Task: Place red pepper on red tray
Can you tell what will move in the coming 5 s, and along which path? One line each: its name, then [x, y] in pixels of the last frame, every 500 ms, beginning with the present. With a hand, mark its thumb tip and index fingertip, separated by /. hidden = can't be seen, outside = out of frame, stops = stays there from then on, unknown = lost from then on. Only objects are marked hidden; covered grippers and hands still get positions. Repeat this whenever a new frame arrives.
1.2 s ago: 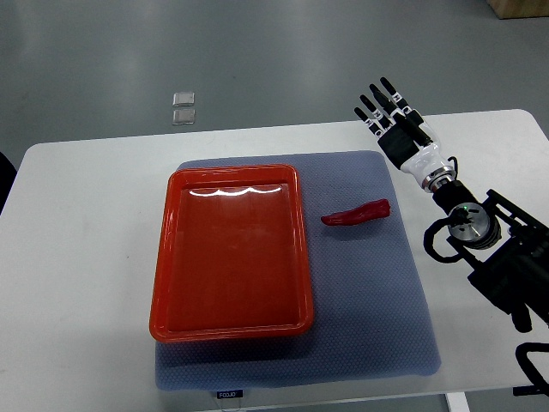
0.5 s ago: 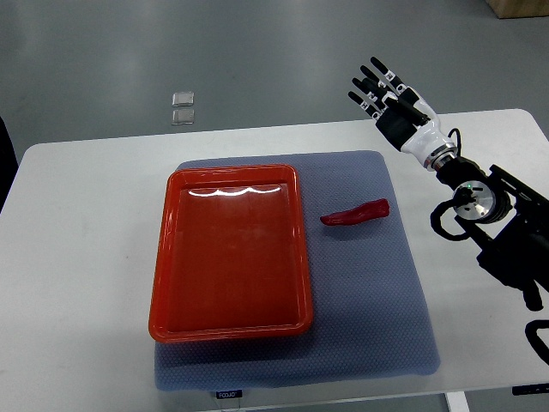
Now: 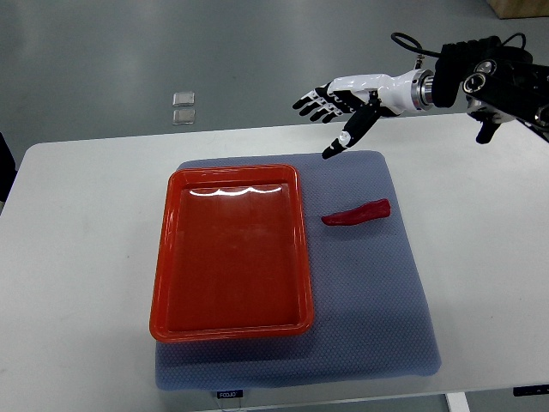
red pepper: [357, 214] [357, 214] [357, 214] [357, 215] [356, 218] [359, 212] [329, 169] [250, 193] [224, 233] [237, 251] [246, 256]
black and white robot hand: [324, 156]/[294, 106] [353, 199]/[309, 163] [360, 217]/[322, 178] [367, 226]/[335, 191] [370, 227]/[345, 203] [374, 220]/[356, 206] [343, 175]/[322, 162] [266, 196]/[243, 184] [239, 235]/[217, 223] [248, 252]/[218, 226] [241, 200]/[218, 155]

